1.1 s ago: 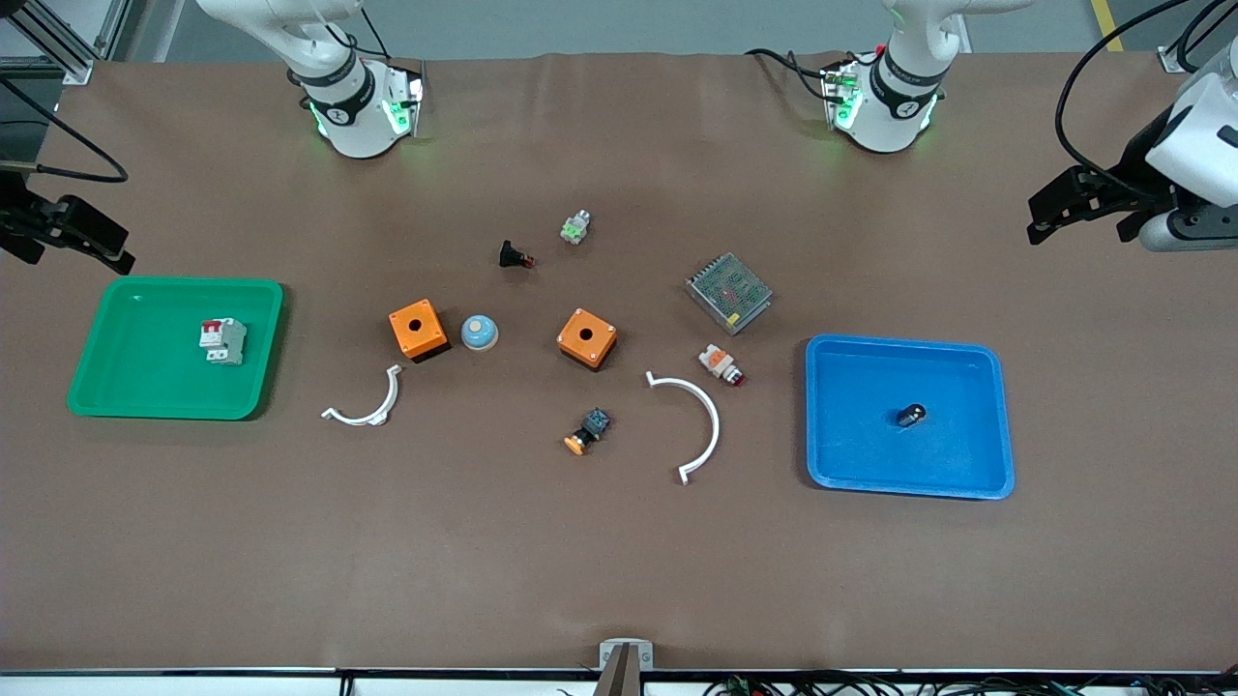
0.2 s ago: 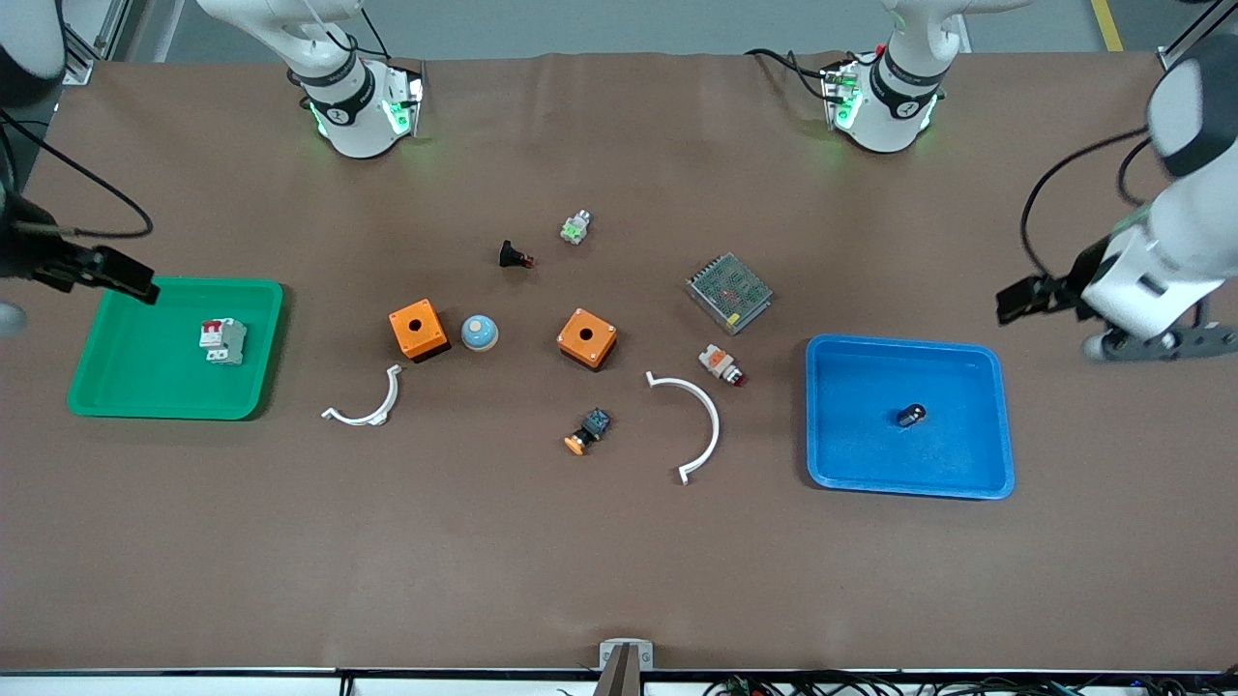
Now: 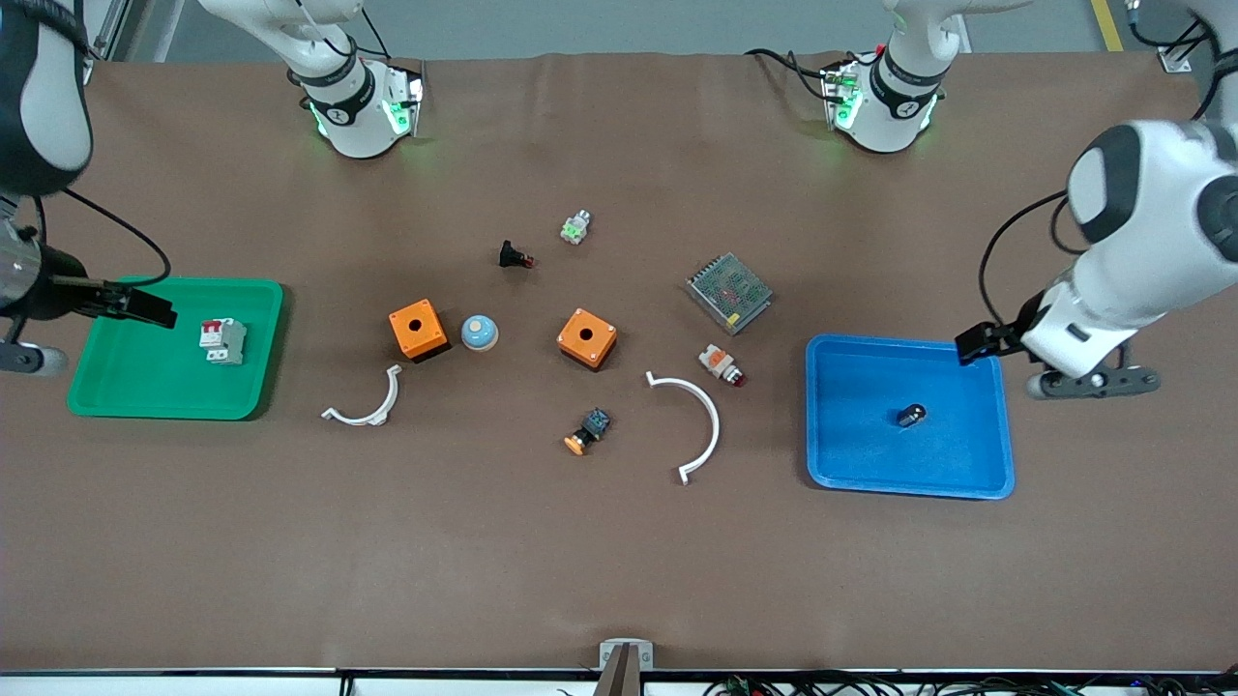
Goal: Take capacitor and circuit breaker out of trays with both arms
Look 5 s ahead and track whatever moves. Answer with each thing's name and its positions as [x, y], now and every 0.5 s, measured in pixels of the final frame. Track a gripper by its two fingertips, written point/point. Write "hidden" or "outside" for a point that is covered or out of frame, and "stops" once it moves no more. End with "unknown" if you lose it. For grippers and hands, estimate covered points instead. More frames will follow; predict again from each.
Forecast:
white and red circuit breaker: [222, 340] [222, 340] [222, 340] [227, 340] [218, 364] [314, 393] [396, 413] [419, 418] stops
small black capacitor: [909, 414] [909, 414] [909, 414] [909, 414] [914, 419] hidden hidden hidden hidden hidden [656, 321]
robot's left gripper: [965, 359]/[1030, 355] [919, 401]/[975, 398] [895, 419]/[938, 417] [893, 419]/[922, 418] [902, 426]/[920, 426] [840, 395]/[859, 395] [712, 343]/[731, 340] [652, 327]/[670, 322] [643, 326]/[659, 320] [634, 352]/[674, 334] [777, 418]/[834, 396]
robot's right gripper: [100, 309]/[169, 319] [159, 331]/[214, 334] [187, 343]/[235, 340] [214, 344]/[237, 342] [203, 368]/[225, 366] [288, 391]/[309, 398] [403, 416]/[419, 428] [388, 418]/[418, 442] [212, 388]/[267, 404] [128, 328]/[197, 335] [68, 292]/[146, 300]

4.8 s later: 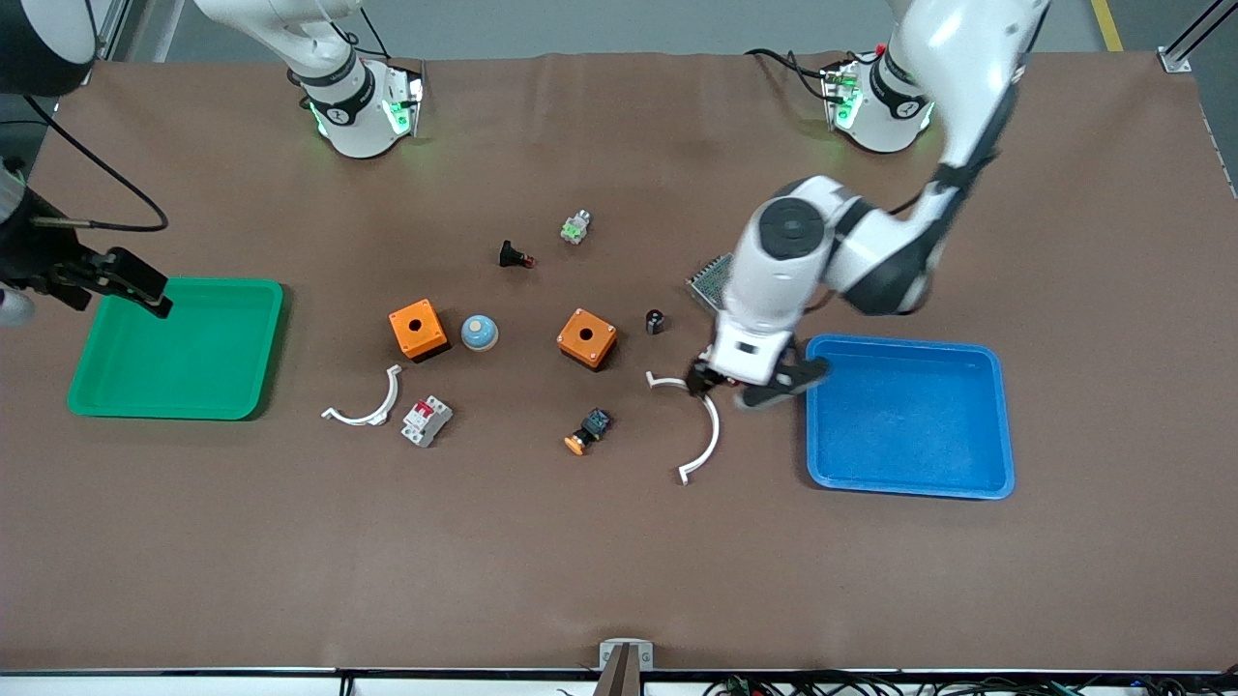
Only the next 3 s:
robot's left gripper: [704, 398]/[756, 377] [874, 407]/[945, 391] [996, 324]/[1081, 315] [1036, 265]/[1116, 259] [1032, 250]/[1113, 245] stops
robot's right gripper: [88, 302]/[162, 310] [50, 289]/[127, 299] [34, 283]/[112, 297] [29, 282]/[106, 297] stops

